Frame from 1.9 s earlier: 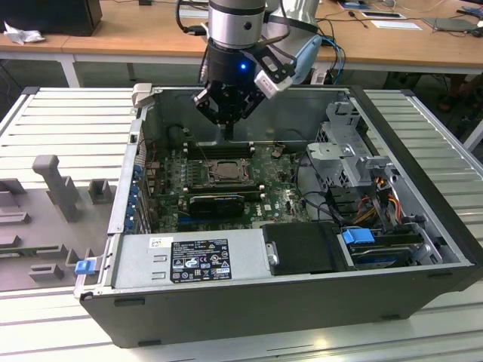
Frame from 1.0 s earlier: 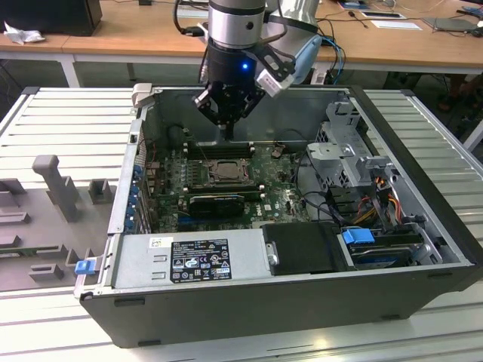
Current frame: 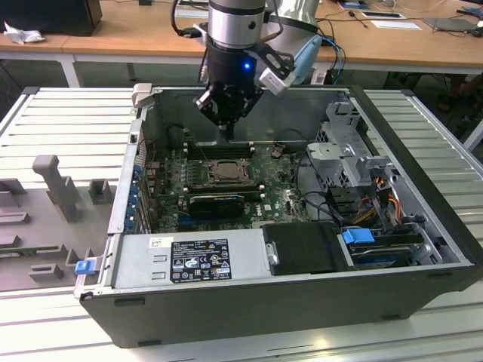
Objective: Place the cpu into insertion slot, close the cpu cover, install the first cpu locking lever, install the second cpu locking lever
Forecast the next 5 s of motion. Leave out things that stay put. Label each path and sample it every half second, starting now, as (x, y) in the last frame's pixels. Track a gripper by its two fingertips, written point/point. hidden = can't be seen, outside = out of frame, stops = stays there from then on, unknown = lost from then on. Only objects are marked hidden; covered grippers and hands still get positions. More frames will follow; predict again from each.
gripper: (227, 140)/(227, 140) (224, 140)/(224, 140) (217, 140)/(216, 140) (215, 141)/(214, 141) (214, 141)/(214, 142) (214, 143)/(214, 143) (215, 144)/(214, 144) (215, 145)/(214, 145) (213, 144)/(213, 144) (202, 146)/(202, 146) (194, 148)/(194, 148)

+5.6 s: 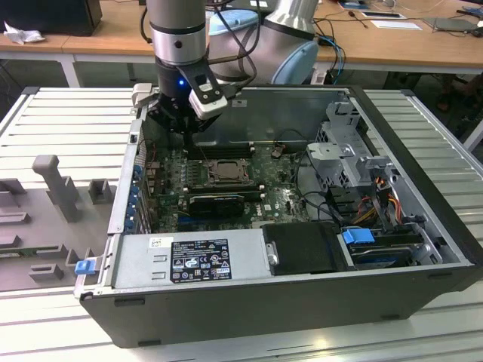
metal cpu locking lever: (199, 147) (199, 147) (199, 147) (201, 146) (205, 146) (217, 150) (223, 153) (223, 153) (223, 153) (224, 155) (225, 157)
gripper: (188, 149)/(188, 149) (187, 148)/(187, 148) (187, 144)/(187, 144) (189, 142)/(189, 142) (200, 141)/(200, 141) (216, 142)/(215, 142) (216, 140)/(216, 140) (223, 146)/(222, 146) (225, 149)/(225, 149) (229, 150)/(228, 150) (231, 154)/(231, 154)

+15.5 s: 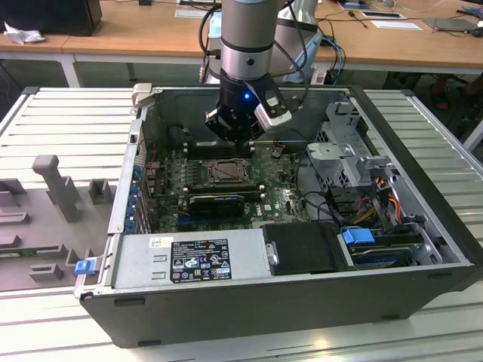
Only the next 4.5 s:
gripper: (238, 155)/(238, 155) (238, 157)/(238, 157) (239, 159)/(238, 159) (239, 161)/(239, 161) (239, 162)/(239, 162) (239, 164)/(239, 164) (239, 164)/(239, 164) (238, 166)/(237, 166) (232, 168)/(232, 168) (230, 174)/(229, 174)

